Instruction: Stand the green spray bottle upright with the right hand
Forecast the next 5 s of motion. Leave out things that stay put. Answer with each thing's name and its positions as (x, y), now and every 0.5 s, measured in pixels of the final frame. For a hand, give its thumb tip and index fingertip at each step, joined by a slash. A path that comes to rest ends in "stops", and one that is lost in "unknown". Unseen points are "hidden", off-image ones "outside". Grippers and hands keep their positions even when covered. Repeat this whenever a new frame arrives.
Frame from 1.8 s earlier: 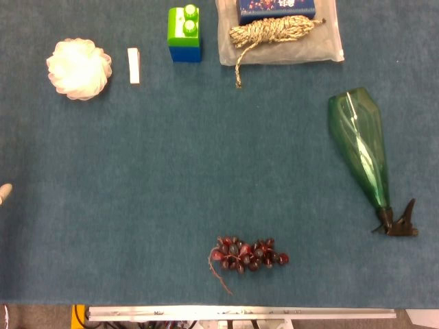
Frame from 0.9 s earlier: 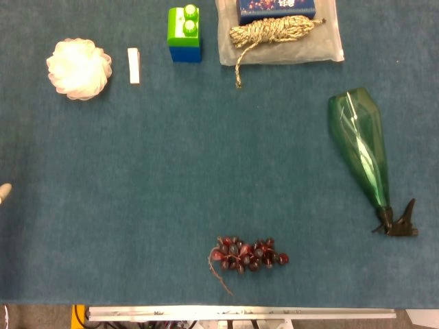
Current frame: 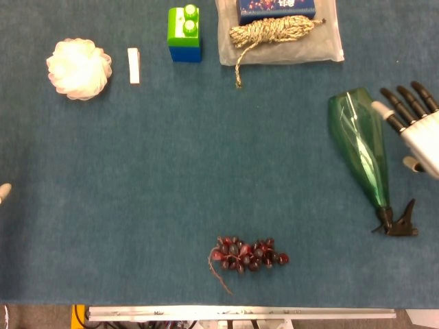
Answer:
green spray bottle: (367, 155) (367, 155) (352, 158) (348, 159) (350, 159) (350, 159) (347, 159) (343, 161) stops
right robot hand: (405, 160)/(375, 104) (388, 162)/(348, 112) (374, 167)/(332, 121) (369, 177)/(326, 130) (375, 181)/(332, 137) (377, 186)/(333, 146) (370, 191)/(325, 155) (357, 192)/(312, 160) (346, 197)/(298, 166) (356, 195)/(305, 158) (352, 180)/(302, 151)

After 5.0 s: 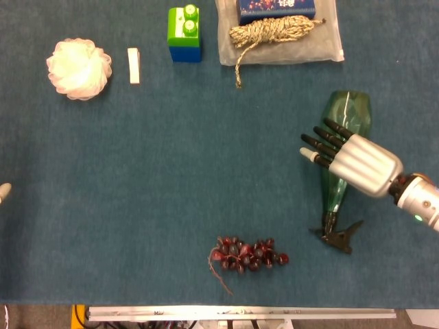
green spray bottle: (341, 162) (341, 162) (341, 162) (345, 162) (342, 158) (338, 157) (341, 156) (353, 153) (364, 153) stops
right robot hand: (352, 180)/(302, 151) (354, 180)/(309, 160) (350, 178)/(312, 164) (348, 178)/(316, 164) (346, 177)/(317, 151) (338, 177)/(321, 140) (344, 177)/(333, 133) (358, 173)/(352, 128) (367, 169)/(363, 126) (367, 170)/(363, 128) (369, 170)/(368, 113)

